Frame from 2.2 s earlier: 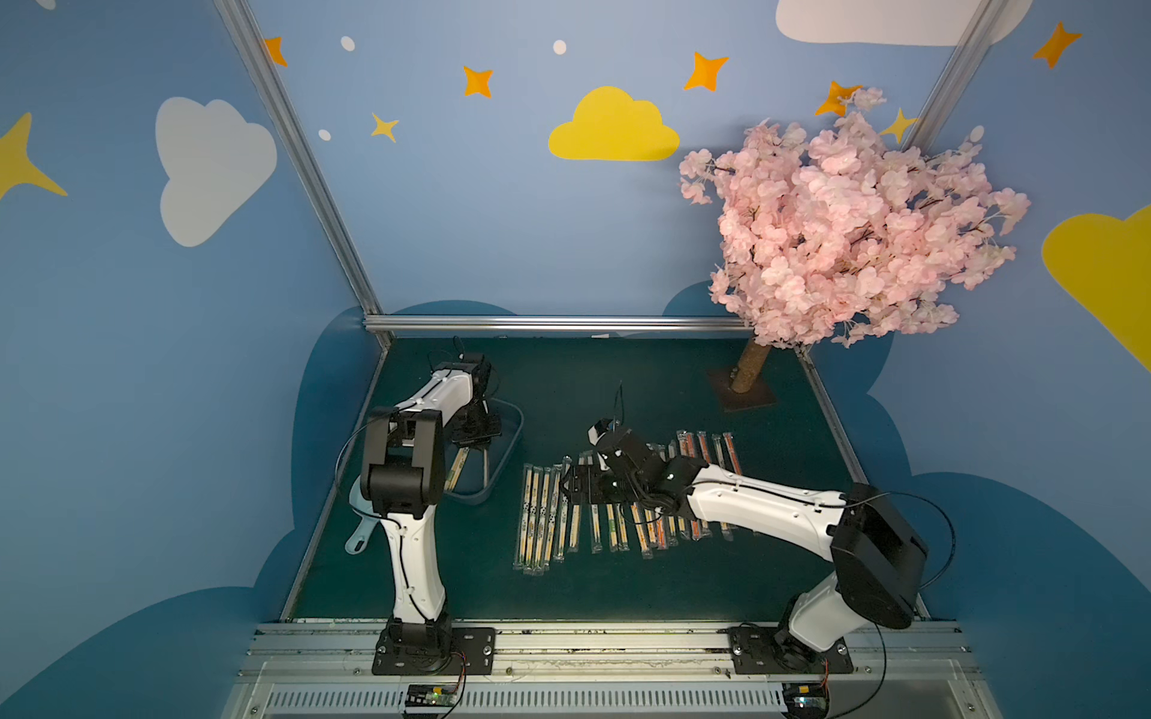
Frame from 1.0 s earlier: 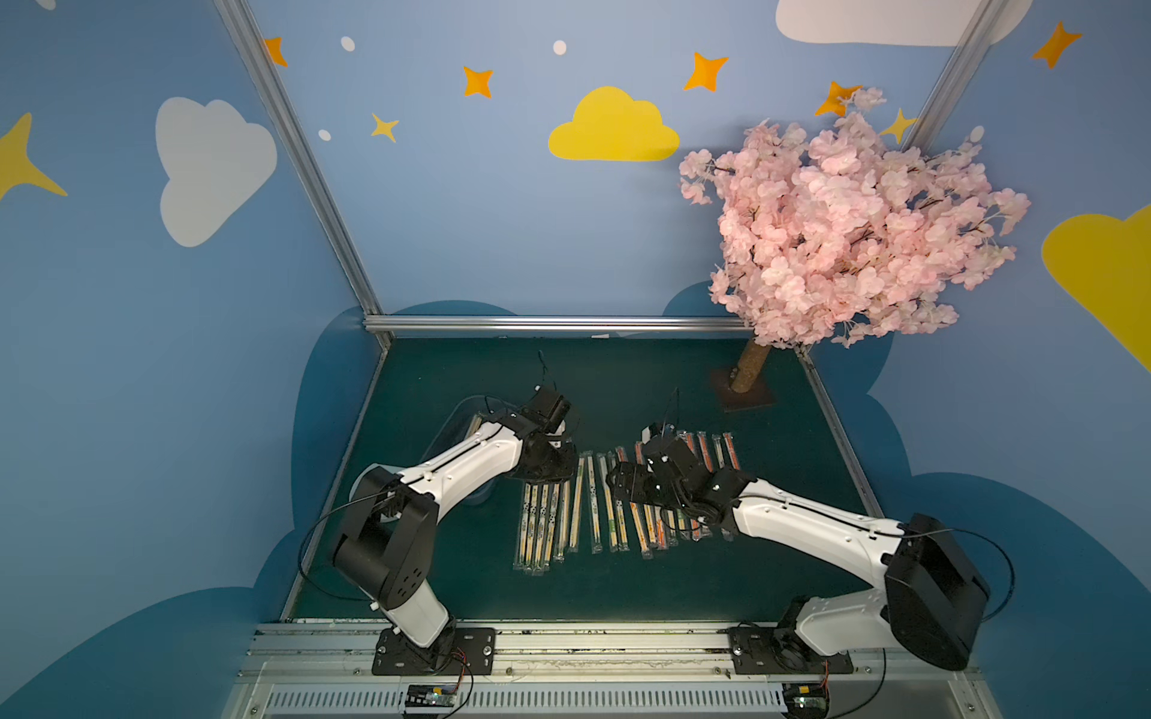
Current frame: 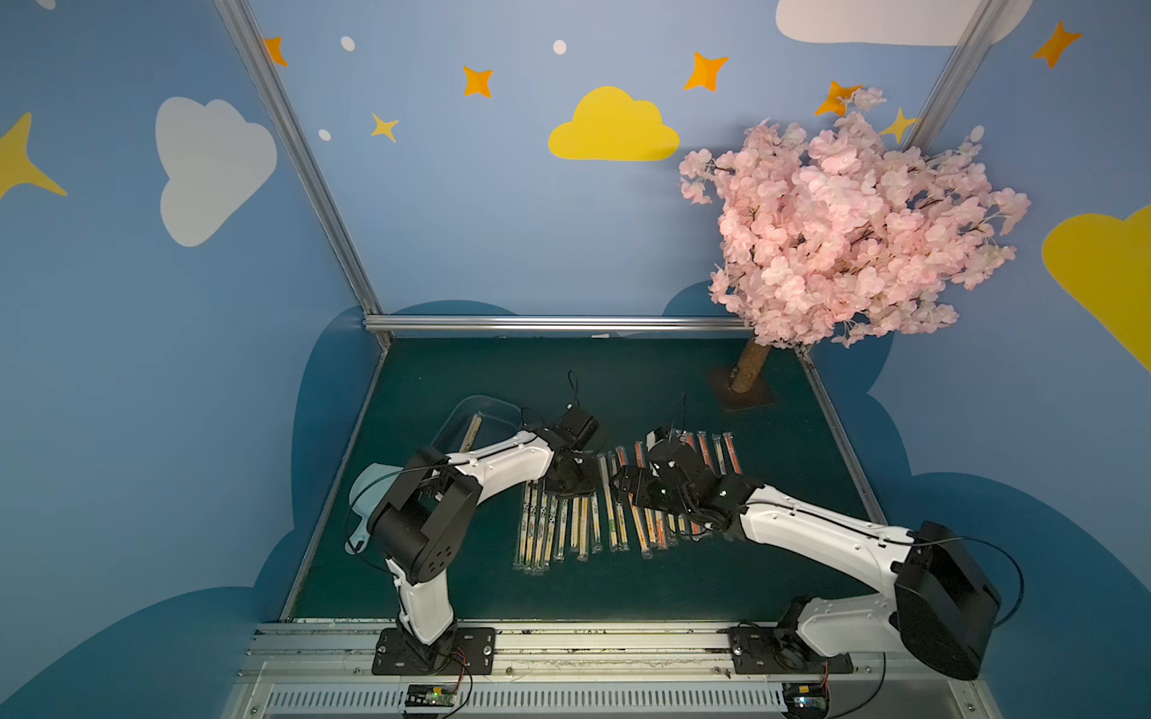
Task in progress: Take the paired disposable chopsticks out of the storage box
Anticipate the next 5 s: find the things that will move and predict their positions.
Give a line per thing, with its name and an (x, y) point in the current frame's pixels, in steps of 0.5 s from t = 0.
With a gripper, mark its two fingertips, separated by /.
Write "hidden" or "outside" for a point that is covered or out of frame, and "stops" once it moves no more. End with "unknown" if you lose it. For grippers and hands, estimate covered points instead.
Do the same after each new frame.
wrapped disposable chopstick pair: (464, 453) (464, 453) (464, 453) (464, 453) (473, 454) (482, 455) (482, 455) (482, 454) (482, 451) (484, 439) (504, 459)
robot's left gripper: (580, 490)/(594, 488) (528, 432)/(544, 428) (467, 439)/(483, 435) (458, 448)/(473, 445) (464, 448)/(475, 446) (473, 444)/(485, 441) (479, 450)/(490, 448) (475, 451)/(480, 450) (478, 446)/(479, 446) (481, 425)/(481, 425) (505, 444)/(505, 444)
robot's right gripper: (611, 481)/(646, 488) (570, 467)/(605, 472) (548, 473)/(584, 474) stops

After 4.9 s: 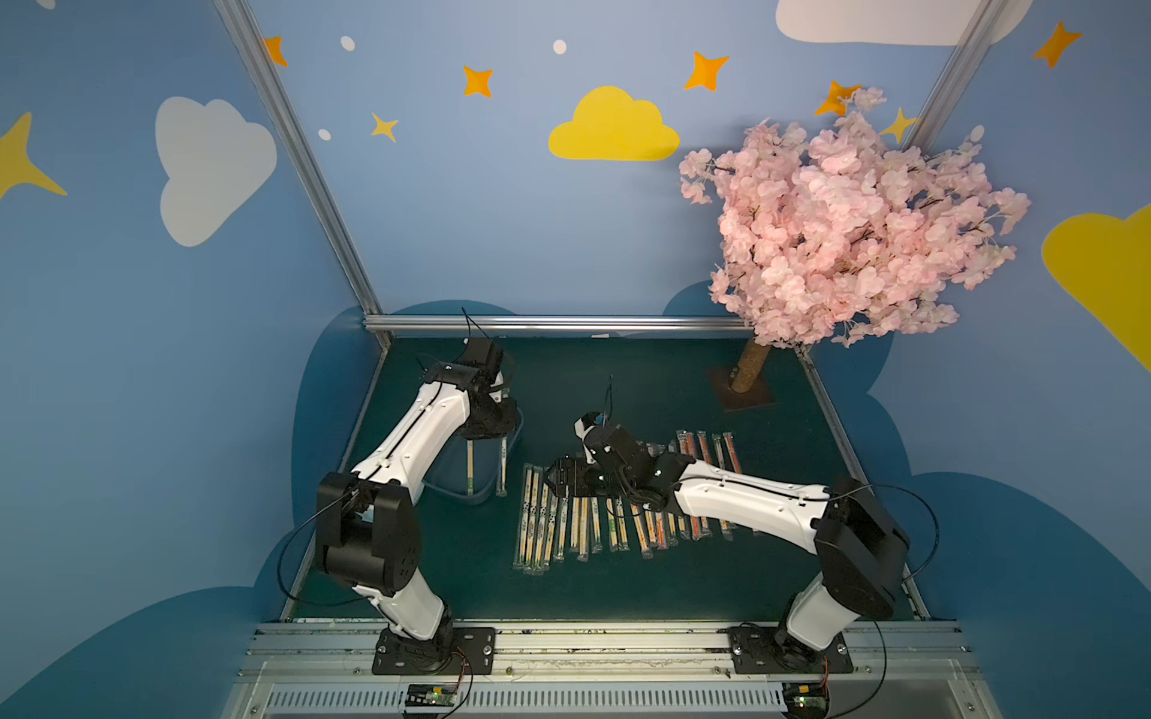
wrapped disposable chopstick pair: (504, 448) (507, 503) (516, 520) stops
wrapped disposable chopstick pair: (469, 457) hidden hidden hidden hidden (469, 457) (468, 455) (470, 454) (479, 440) (513, 446) (551, 480)
robot's left gripper: (501, 430)/(502, 430) (509, 491)/(510, 491) (507, 503)/(513, 503) (508, 478)/(520, 476) (466, 441)/(481, 438) (460, 454)/(474, 450) (462, 451)/(471, 448) (469, 448)/(471, 448) (471, 426)/(472, 426) (515, 434)/(517, 434) (559, 470)/(561, 469)
robot's right gripper: (544, 476)/(580, 476) (545, 477)/(580, 477) (545, 477)/(580, 477) (545, 477)/(580, 477) (545, 477)/(580, 477) (543, 479)/(579, 478) (544, 479)/(579, 478) (544, 478)/(579, 477) (544, 478)/(579, 477) (555, 478)/(591, 479) (609, 469)/(644, 476)

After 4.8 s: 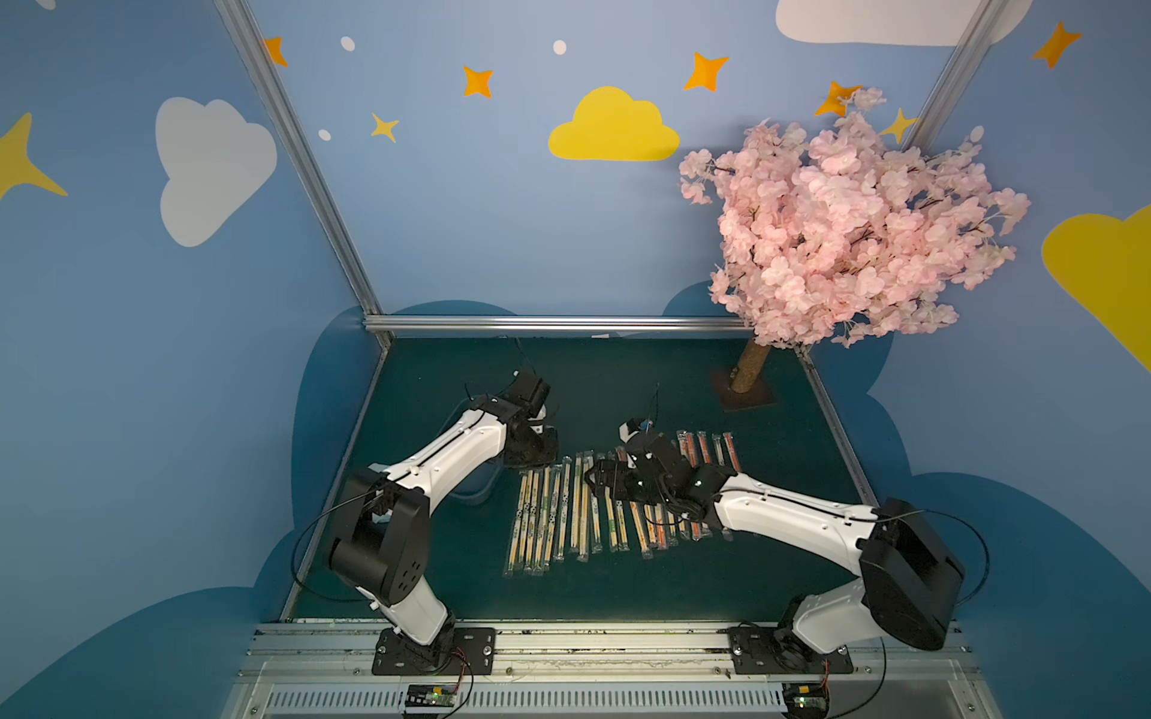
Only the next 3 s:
wrapped disposable chopstick pair: (541, 462) (567, 507) stops
robot's left gripper: (547, 459)/(548, 459) (570, 480)/(571, 480) (566, 488)/(578, 487) (545, 441)/(589, 439) (424, 433)/(473, 426) (429, 443)/(474, 437) (437, 443)/(480, 440)
robot's right gripper: (587, 474)/(622, 478) (625, 463)/(660, 471) (632, 461)/(667, 470) (651, 433)/(689, 440) (744, 411)/(787, 423) (762, 444)/(807, 455) (731, 446)/(771, 448)

